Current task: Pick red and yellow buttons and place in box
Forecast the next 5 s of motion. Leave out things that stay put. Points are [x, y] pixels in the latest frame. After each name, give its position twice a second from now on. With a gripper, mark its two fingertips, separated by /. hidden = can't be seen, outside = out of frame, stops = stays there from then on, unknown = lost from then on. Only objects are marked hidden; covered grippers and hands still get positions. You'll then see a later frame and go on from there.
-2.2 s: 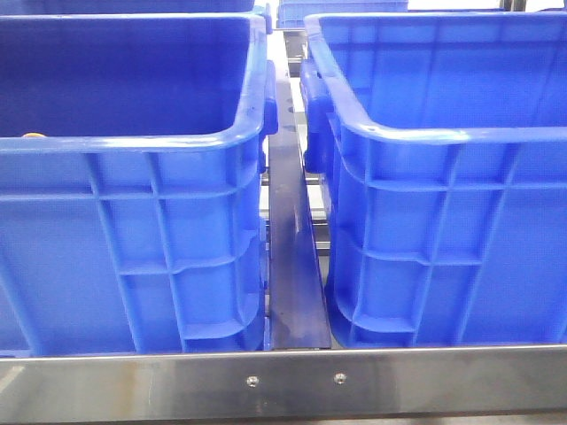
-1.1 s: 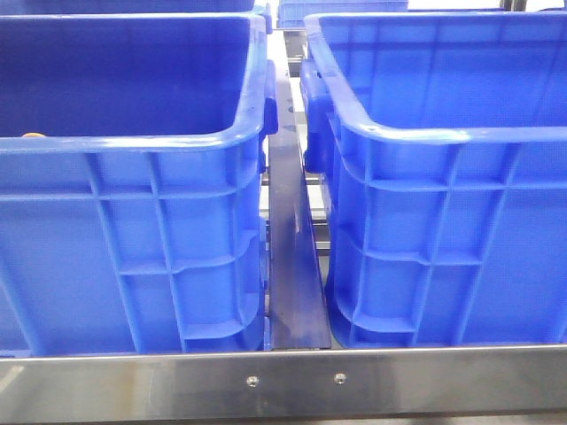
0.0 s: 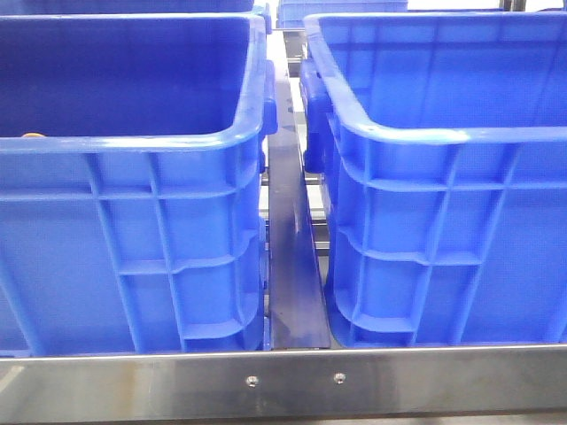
red push button: hidden hidden hidden [504, 112] [468, 119] stops
right gripper: outside outside outside [486, 108]/[523, 111] [444, 120]/[485, 122] [423, 115]/[489, 117] outside outside outside outside outside

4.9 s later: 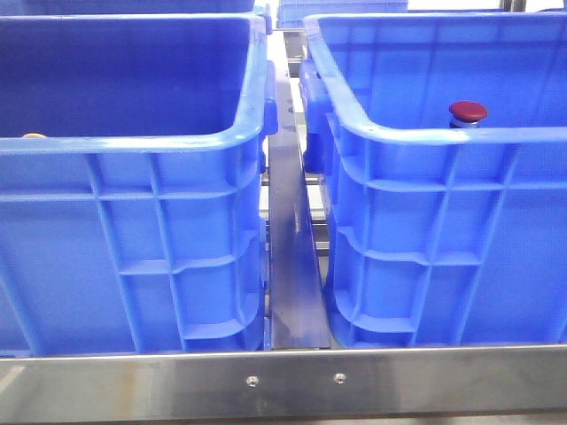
left gripper: outside outside [28, 135]/[1, 139] [34, 143]/[8, 146] [37, 148]/[12, 150] outside outside outside outside outside outside

